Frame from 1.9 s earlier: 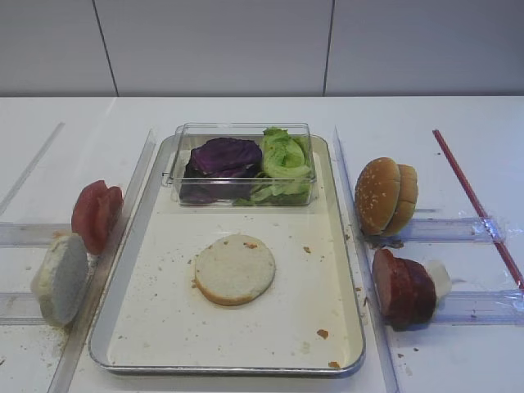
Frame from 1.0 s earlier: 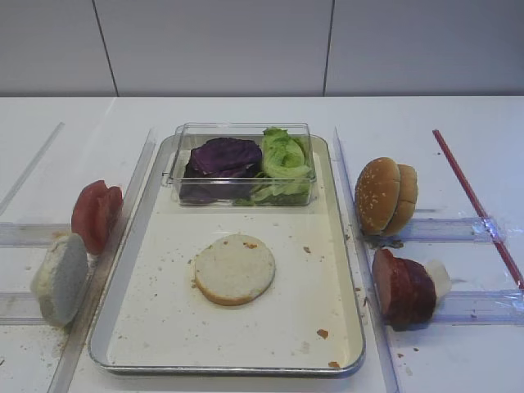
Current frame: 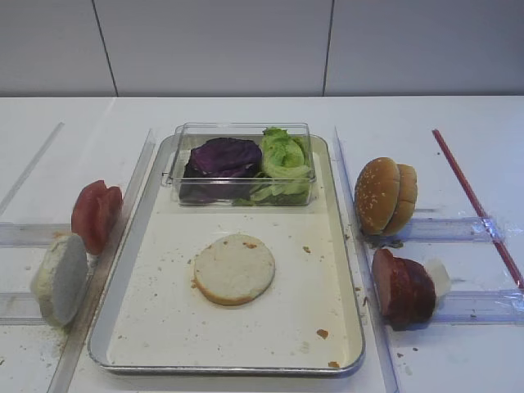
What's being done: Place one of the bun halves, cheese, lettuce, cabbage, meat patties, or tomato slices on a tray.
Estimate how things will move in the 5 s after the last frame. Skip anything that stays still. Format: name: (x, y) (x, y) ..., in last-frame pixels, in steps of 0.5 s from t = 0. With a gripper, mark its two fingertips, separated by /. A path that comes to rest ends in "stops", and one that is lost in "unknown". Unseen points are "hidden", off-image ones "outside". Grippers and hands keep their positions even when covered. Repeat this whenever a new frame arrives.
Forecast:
black robot gripper: outside outside outside (463, 43)/(508, 40) (381, 51)/(431, 49) (297, 69)/(351, 67) (268, 119)/(312, 113) (267, 149)/(302, 137) (270, 156)/(303, 143) (270, 166)/(301, 153) (270, 174)/(298, 163)

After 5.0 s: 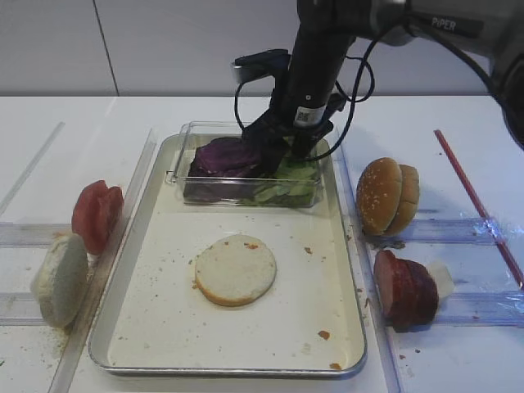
green lettuce leaf: (292, 165) (292, 166) (293, 163) (291, 137) (286, 103) (284, 124) (271, 195) (251, 218) (243, 235) (238, 256) (243, 260)
black robot gripper: (269, 174)/(298, 162) (278, 174)/(293, 167) (286, 170)/(293, 167) (285, 145)/(292, 142) (280, 113)/(288, 110) (274, 134)/(284, 131) (257, 204)/(268, 200) (241, 238)/(252, 234) (235, 254)/(246, 249) (233, 273)/(244, 267) (227, 287)/(252, 267)

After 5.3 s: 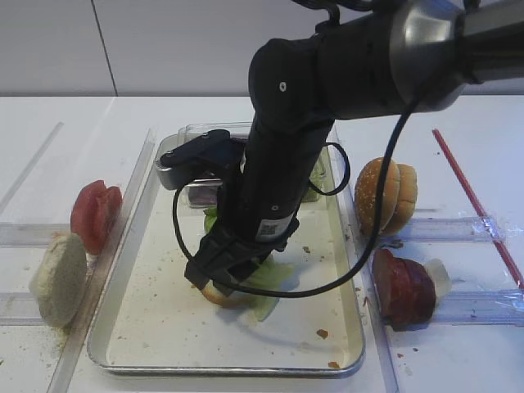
black robot gripper: (223, 295)/(259, 264) (213, 287)/(250, 257) (203, 279)/(241, 250) (192, 238)/(232, 212) (180, 156)/(225, 134) (209, 94)/(255, 78) (293, 55)/(338, 49) (373, 22)/(418, 20) outside outside outside

